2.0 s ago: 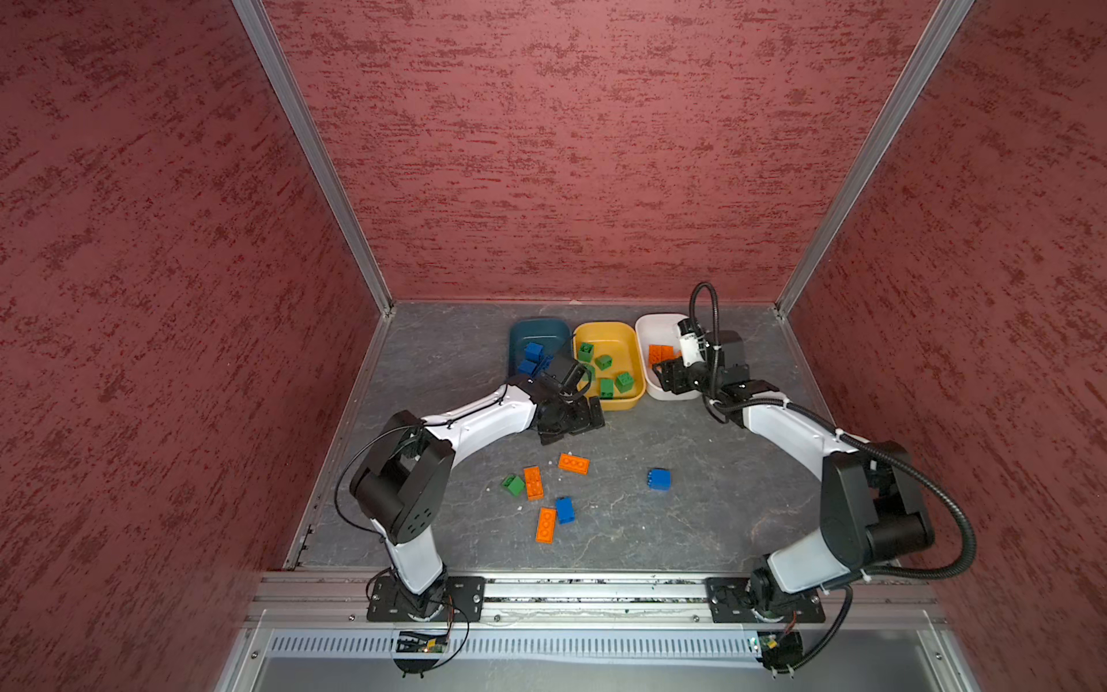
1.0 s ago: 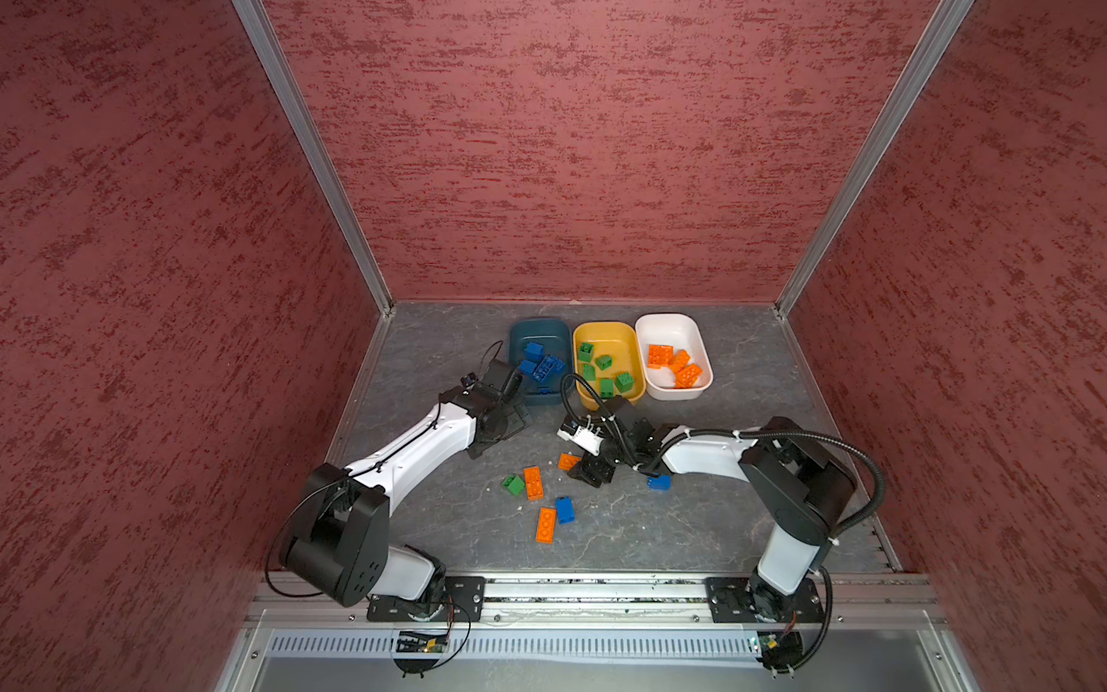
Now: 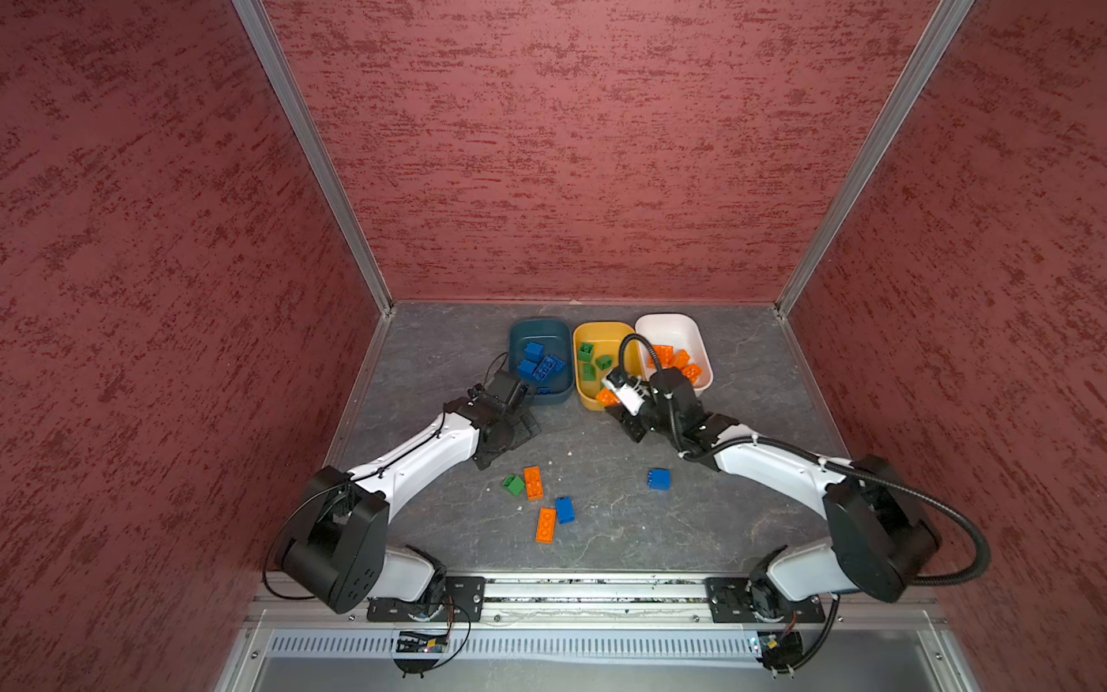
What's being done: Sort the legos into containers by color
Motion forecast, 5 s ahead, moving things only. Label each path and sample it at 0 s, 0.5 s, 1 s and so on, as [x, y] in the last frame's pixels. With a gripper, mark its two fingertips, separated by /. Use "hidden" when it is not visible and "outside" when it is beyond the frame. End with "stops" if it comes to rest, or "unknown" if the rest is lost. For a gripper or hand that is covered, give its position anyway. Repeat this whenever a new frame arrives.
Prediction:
orange lego brick: [611, 398] [675, 358] [666, 349] [664, 362] stops
green lego brick: [514, 484] [514, 484] [514, 484] [514, 484] [512, 486] [509, 488] hidden hidden hidden hidden [621, 360]
robot's left gripper: [492, 453]/[529, 430] [493, 457]/[530, 435] [489, 470]/[524, 452] [492, 493]/[521, 477] [497, 495]/[519, 482] [501, 491]/[513, 484] [514, 447]/[526, 441] [589, 374]/[601, 373] [610, 356]/[633, 352] [586, 373]/[625, 375] [576, 431]/[607, 458]
robot's right gripper: [607, 409]/[616, 398] [667, 369]/[679, 366] [660, 344]/[675, 342] [652, 346]/[684, 341] [653, 352]/[690, 346] [653, 352]/[690, 346] [671, 355]/[710, 357] [682, 355]/[722, 361] [684, 357]/[724, 362] [674, 368]/[712, 372] [665, 377]/[701, 380]

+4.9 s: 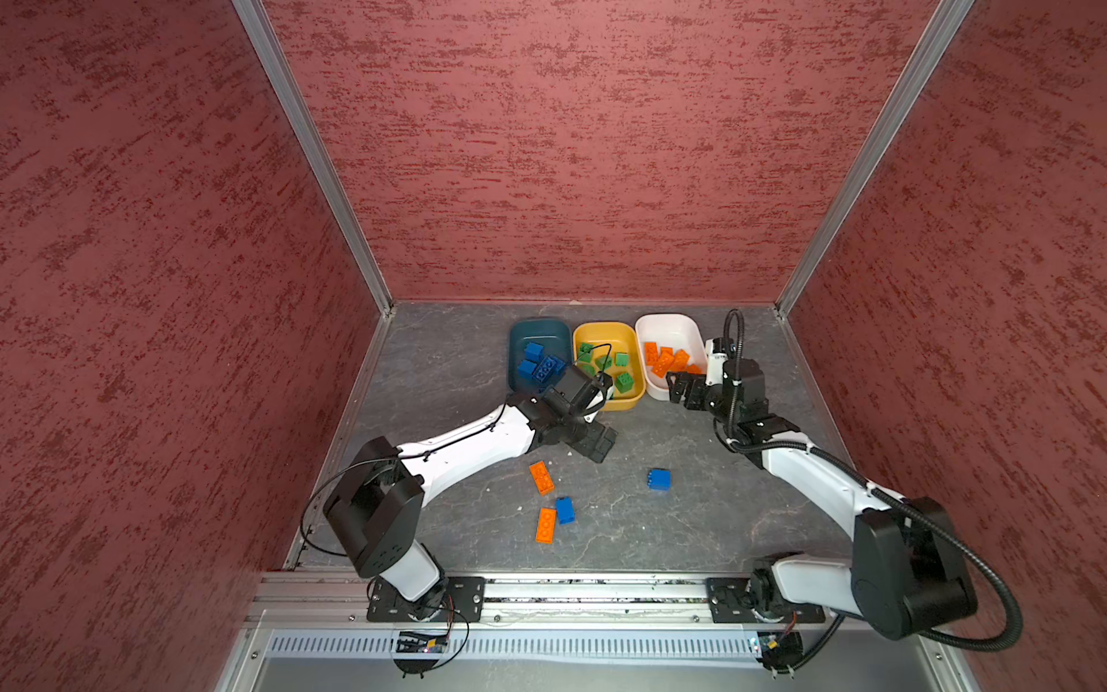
blue lego brick: [564, 509] hidden hidden hidden hidden hidden hidden hidden [547, 341] stops
robot's left gripper: [576, 421]/[611, 444] [563, 480]/[579, 522] [562, 498]/[570, 526] [565, 494]/[572, 512] [561, 399]/[576, 408] [542, 366]/[558, 364] [535, 342]/[550, 337] [539, 343]/[573, 333] [495, 356]/[533, 342] [461, 374]/[498, 354] [457, 381]/[494, 360]
robot's right gripper: [667, 375]/[703, 378] [662, 372]/[698, 375] [661, 373]/[697, 376] [657, 373]/[693, 375] [640, 378]/[676, 372] [647, 372]/[685, 368] [651, 369]/[690, 365] [606, 422]/[632, 396] [562, 478]/[567, 436] [550, 496]/[541, 455] [542, 491]/[535, 464]

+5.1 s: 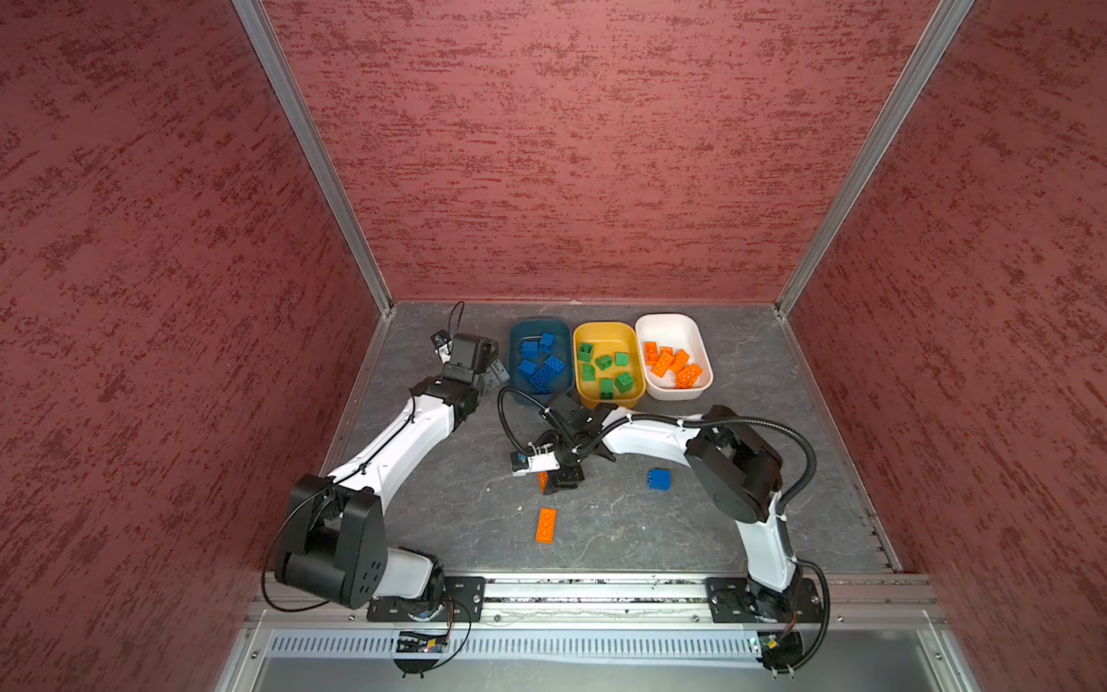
orange lego brick: [543, 476] [605, 403] hidden hidden hidden [662, 348] stops
blue lego brick: [659, 477] [659, 477] [659, 477] [659, 477] [659, 477] [659, 477] hidden [659, 477] [631, 452] [591, 406] [557, 369]
robot's left gripper: [456, 388]/[493, 365] [481, 382]/[516, 362] [518, 376]/[556, 365] [518, 375]/[556, 365] [520, 377]/[558, 366] [526, 411]/[564, 405] [531, 464]/[573, 464] [525, 513]/[564, 517] [524, 516]/[563, 519] [527, 522]/[558, 528] [527, 523]/[557, 532]
robot's right gripper: [546, 493]/[539, 466] [594, 420]/[604, 397] [655, 349]/[679, 345] [659, 337]/[683, 338] [656, 336]/[687, 338] [646, 398]/[681, 388] [650, 487]/[665, 449] [655, 490]/[661, 468] [633, 463]/[636, 450] [562, 378]/[569, 370] [550, 361]/[567, 347]

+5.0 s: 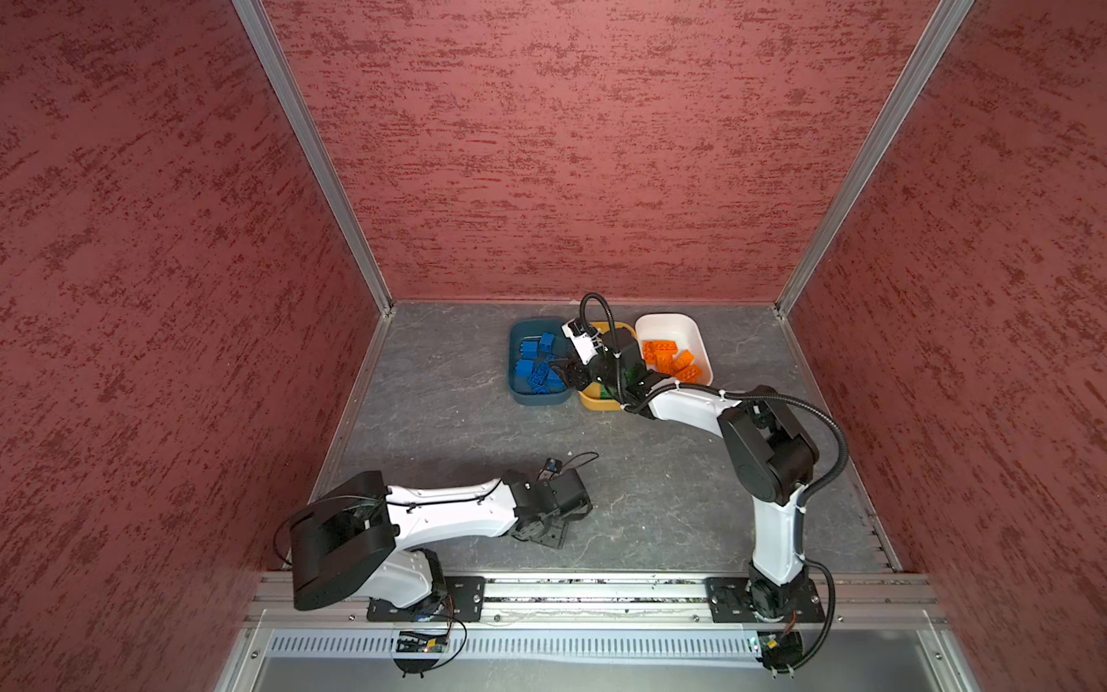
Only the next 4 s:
robot's left gripper: [528, 523]/[557, 533] [535, 525]/[553, 532] [538, 514]/[551, 518] [609, 407]/[622, 411] [672, 359]/[684, 360] [674, 346]/[699, 344] [616, 342]/[653, 342] [439, 389]/[481, 373] [404, 406]/[445, 391]
robot's right gripper: [550, 363]/[569, 348] [575, 358]/[608, 337] [614, 355]/[655, 345] [681, 357]/[722, 365] [718, 363]/[758, 381] [728, 380]/[769, 400] [728, 382]/[771, 401] [753, 395]/[796, 415] [727, 381]/[768, 390]

